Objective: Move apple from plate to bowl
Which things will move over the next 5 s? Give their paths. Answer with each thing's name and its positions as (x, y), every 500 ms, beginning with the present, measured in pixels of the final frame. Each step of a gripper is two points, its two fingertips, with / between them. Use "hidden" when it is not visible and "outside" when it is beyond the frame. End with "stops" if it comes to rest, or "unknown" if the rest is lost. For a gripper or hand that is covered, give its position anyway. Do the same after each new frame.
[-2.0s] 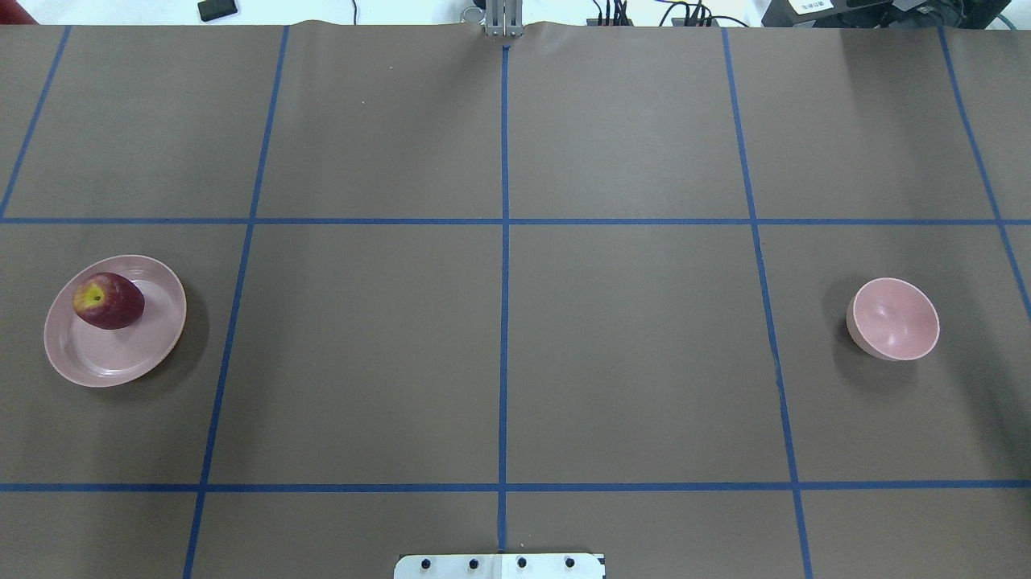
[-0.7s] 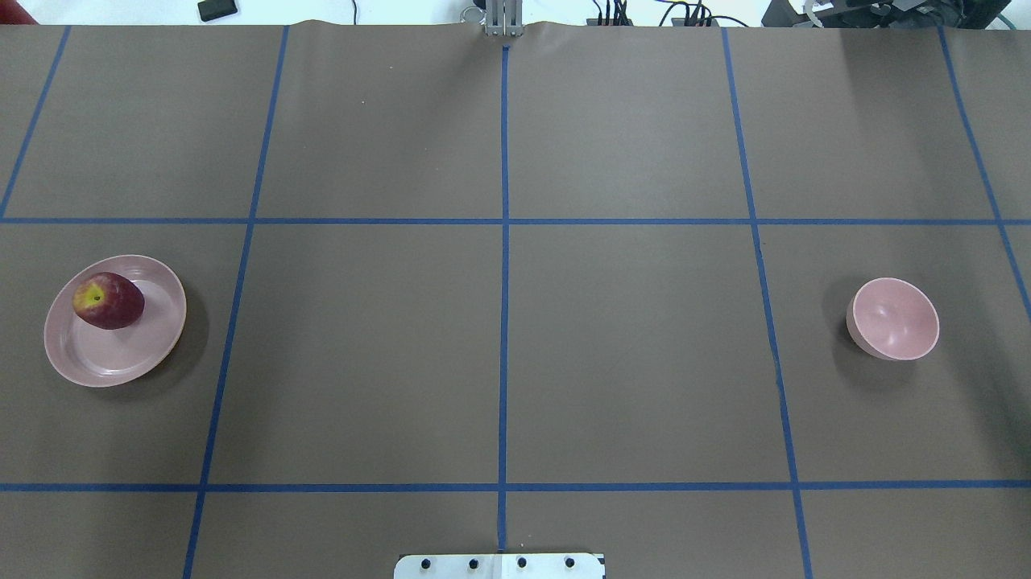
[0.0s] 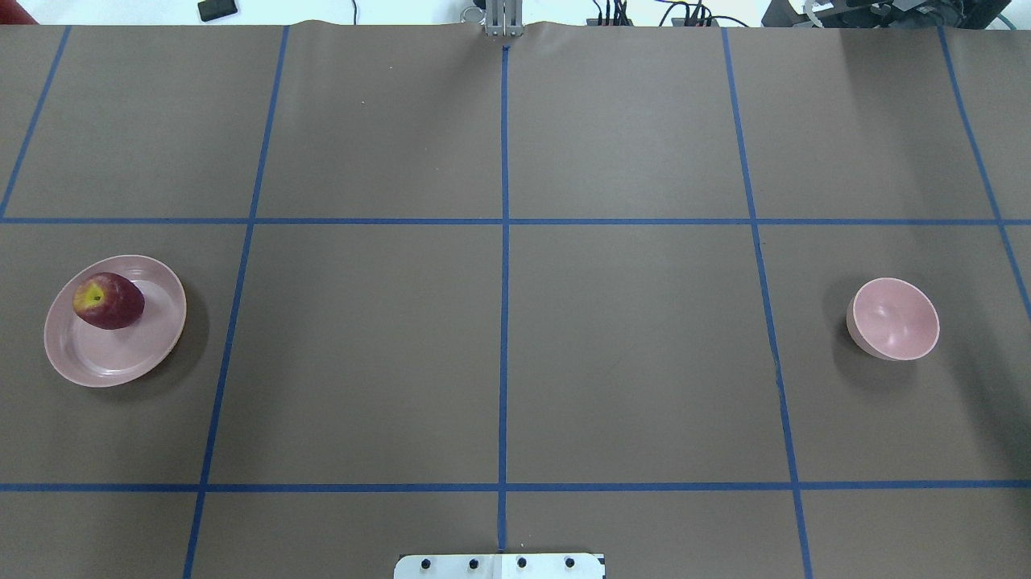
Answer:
small pink bowl: (892, 318) (892, 318) (892, 318) (892, 319) (888, 318) (836, 279) (669, 235) (512, 233) (485, 235) (494, 233) (499, 233)
robot's left gripper: outside outside outside outside outside outside outside outside/(11, 243) outside/(48, 263) (11, 278)/(72, 276) (40, 294)/(101, 295)
robot's right gripper: outside (954, 273)/(1003, 256) (913, 290)/(962, 275) (899, 311)/(943, 296) (908, 308)/(913, 306) (873, 268)/(875, 268) (692, 242)/(694, 242) (551, 245)/(553, 245) (522, 246)/(525, 246) (531, 244)/(533, 245) (528, 236)/(544, 240)

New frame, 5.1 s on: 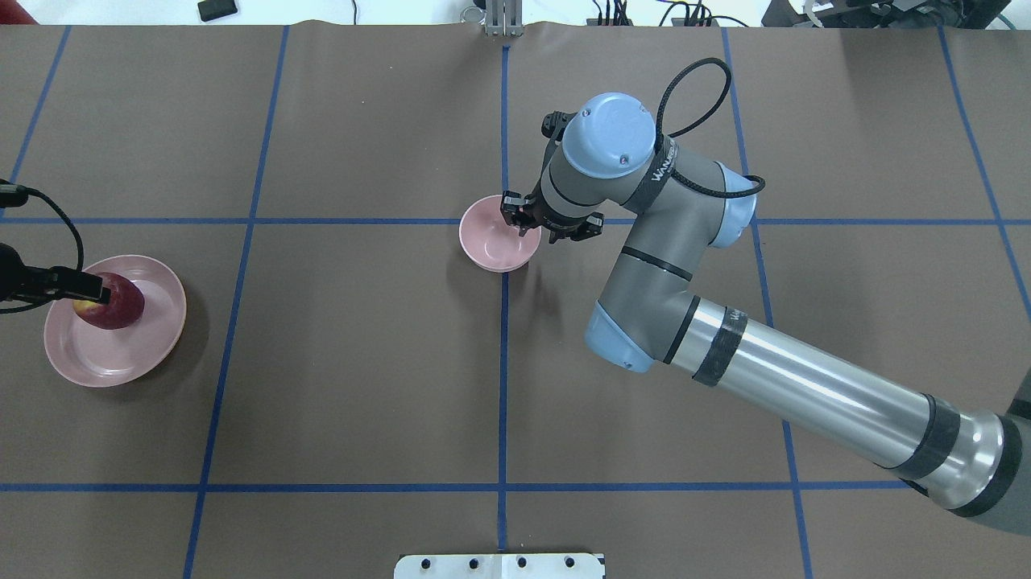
red apple: (108, 301) (108, 301) (108, 301) (109, 301) (119, 300) (174, 288) (340, 248) (473, 220) (501, 226) (502, 230) (501, 234)
robot's left gripper: (43, 296)/(104, 296) (58, 296)/(118, 297) (72, 287)/(133, 288) (82, 298)/(141, 300) (95, 299)/(144, 301) (142, 282)/(195, 281) (336, 257)/(392, 247) (452, 215)/(502, 204) (480, 221)/(528, 210) (478, 231)/(525, 220) (474, 231)/(527, 219)
robot's right gripper: (526, 233)/(549, 238) (562, 221)/(619, 234) (596, 223)/(652, 235) (605, 220)/(661, 232) (630, 222)/(687, 234) (699, 229)/(757, 236) (812, 230)/(869, 224) (847, 228)/(904, 220) stops

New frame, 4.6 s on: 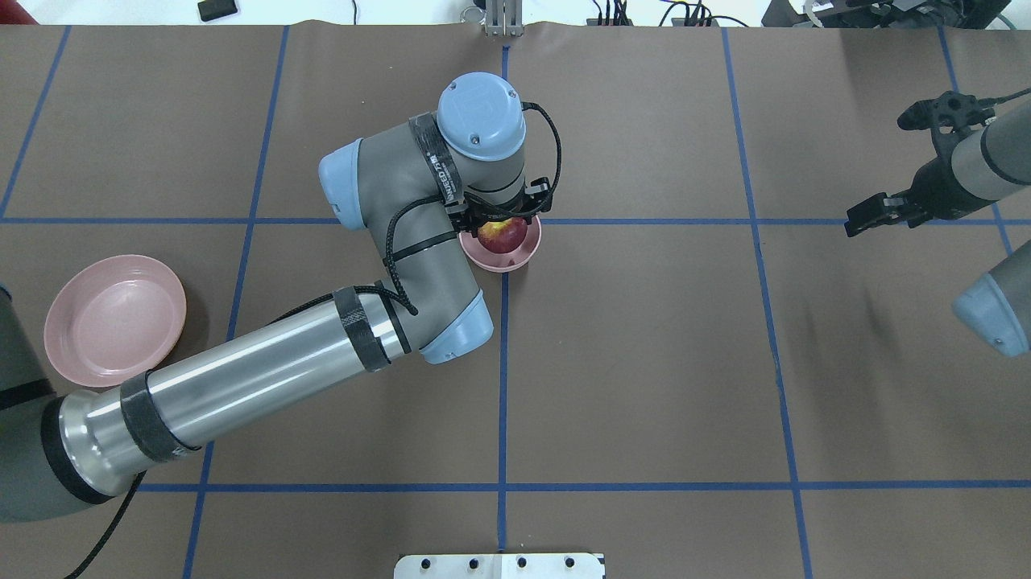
robot's left gripper: (477, 231)/(524, 220) (472, 231)/(528, 218) (403, 236)/(466, 225) (139, 239)/(210, 249) outside outside outside outside outside outside outside
robot's right gripper: (849, 231)/(906, 222) (849, 230)/(906, 222) (885, 220)/(942, 215) (984, 202)/outside (1004, 203)/outside outside outside outside outside outside outside

